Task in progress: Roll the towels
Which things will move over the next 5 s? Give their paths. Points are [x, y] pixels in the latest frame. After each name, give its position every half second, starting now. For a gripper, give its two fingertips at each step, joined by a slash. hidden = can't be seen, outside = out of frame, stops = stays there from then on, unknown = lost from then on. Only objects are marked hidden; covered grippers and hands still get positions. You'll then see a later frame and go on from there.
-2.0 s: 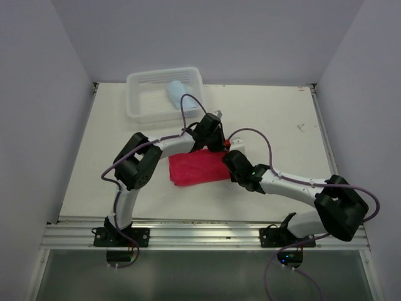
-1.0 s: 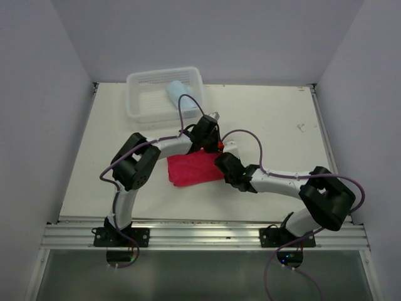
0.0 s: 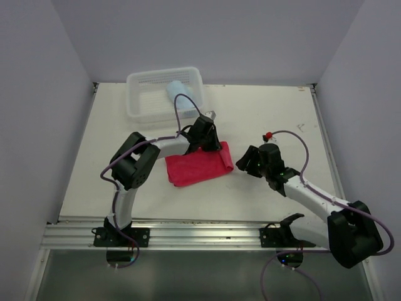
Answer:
robot's left gripper: [221, 148]/[221, 148] [220, 148]/[220, 148] [220, 148]/[220, 148] [219, 148]/[219, 148] [217, 148]/[219, 148] [212, 145]/[217, 144] [214, 140]/[221, 139] [223, 144]/[232, 143] [220, 147]/[230, 146] [220, 148]/[228, 148] [221, 149]/[224, 150]
robot's right gripper: [237, 163]/[246, 167] [230, 162]/[237, 167] [226, 164]/[233, 168] [228, 168]/[230, 169] stops

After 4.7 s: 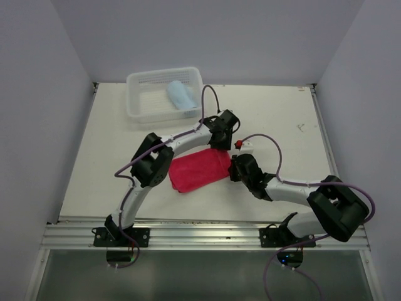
red towel: [200, 167] [200, 170] [199, 172] [197, 174] [196, 173] [194, 172] [193, 172] stops
robot's left gripper: [220, 149]/[227, 149] [223, 150]/[223, 150] [220, 150]/[220, 150] [217, 150]/[217, 150] [216, 149]/[216, 149] [212, 151]/[212, 151] [208, 152]/[208, 152] [206, 153]/[206, 153] stops
robot's right gripper: [229, 169]/[230, 169] [230, 167]/[231, 167] [230, 170]/[231, 170] [227, 172]/[228, 172] [223, 175]/[224, 174] [217, 176]/[218, 175] [213, 177]/[214, 176] [212, 177]/[213, 176] [209, 180]/[213, 176] [205, 180]/[215, 173] [222, 165]/[231, 164]

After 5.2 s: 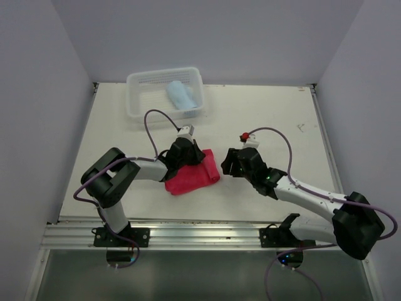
robot's left gripper: [204, 155]/[204, 155] [204, 155]/[204, 155] [203, 155]/[203, 155] [202, 155]/[202, 155] [200, 155]/[201, 155] [199, 156]/[202, 155] [195, 151]/[198, 151] [193, 148]/[195, 148] [196, 146]/[197, 146] [199, 148]/[201, 148] [203, 155]/[204, 155]
robot's right gripper: [222, 164]/[233, 165] [214, 169]/[223, 170] [210, 172]/[219, 173] [210, 173]/[216, 174] [209, 174]/[212, 175] [214, 173]/[217, 172] [218, 173]/[220, 172] [216, 175]/[219, 173] [211, 177]/[212, 175] stops

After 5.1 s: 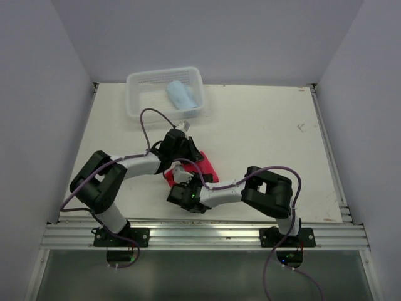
red towel: [191, 176] [193, 177] [195, 179] [196, 179] [195, 180] [193, 180] [192, 180] [193, 182] [196, 183] [197, 185] [193, 187]
robot's left gripper: [202, 158]/[203, 157] [203, 159]/[204, 159] [204, 159]/[205, 159] [203, 160]/[203, 160] [202, 160]/[203, 160] [202, 160]/[202, 160] [202, 161]/[202, 161] [201, 159]/[201, 159] [197, 147]/[197, 147] [193, 150]/[193, 150] [191, 150]/[192, 150]
robot's right gripper: [209, 176]/[210, 174] [209, 178]/[212, 173] [212, 183]/[218, 175] [210, 176]/[221, 170] [221, 170]/[232, 169] [214, 173]/[224, 173] [212, 176]/[218, 176] [214, 176]/[216, 176] [216, 180]/[219, 179] [216, 181]/[218, 180] [209, 188]/[211, 186]

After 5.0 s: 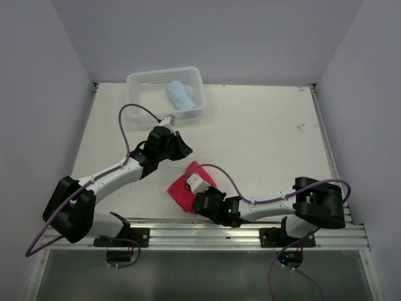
robot's left gripper: [191, 151]/[192, 151] [198, 165]/[199, 165] [195, 173]/[195, 173] [193, 173]/[194, 173] [193, 173]/[193, 173] [192, 174]/[192, 174] [192, 174]/[192, 174] [194, 163]/[194, 162] [195, 160]/[195, 160] [191, 172]/[191, 172] [189, 175]/[189, 175]
robot's right gripper: [208, 188]/[210, 186] [203, 191]/[204, 189] [202, 192]/[203, 190] [199, 186]/[206, 181] [205, 183]/[215, 181] [201, 191]/[208, 189] [203, 191]/[204, 190] [206, 190]/[207, 189] [205, 189]/[207, 188] [198, 195]/[199, 194] [195, 198]/[196, 196]

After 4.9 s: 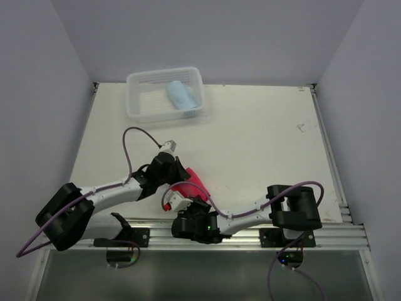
red towel: [190, 190] [189, 191] [189, 192] [188, 192] [185, 191] [183, 191] [182, 191] [182, 191] stops
robot's left gripper: [189, 175]/[189, 175] [187, 176]/[188, 176] [186, 178]/[186, 178] [183, 179]/[185, 179] [175, 175]/[179, 174] [168, 174]/[181, 170] [167, 183]/[184, 177] [166, 197]/[183, 190] [172, 202]/[189, 194] [173, 199]/[190, 191] [177, 197]/[189, 193]
robot's right gripper: [195, 197]/[196, 196] [197, 187]/[207, 181] [191, 191]/[204, 186] [191, 196]/[197, 194] [188, 196]/[192, 193] [186, 200]/[190, 196] [185, 200]/[189, 196] [184, 202]/[187, 199] [183, 204]/[186, 200] [181, 206]/[184, 203] [179, 209]/[185, 203]

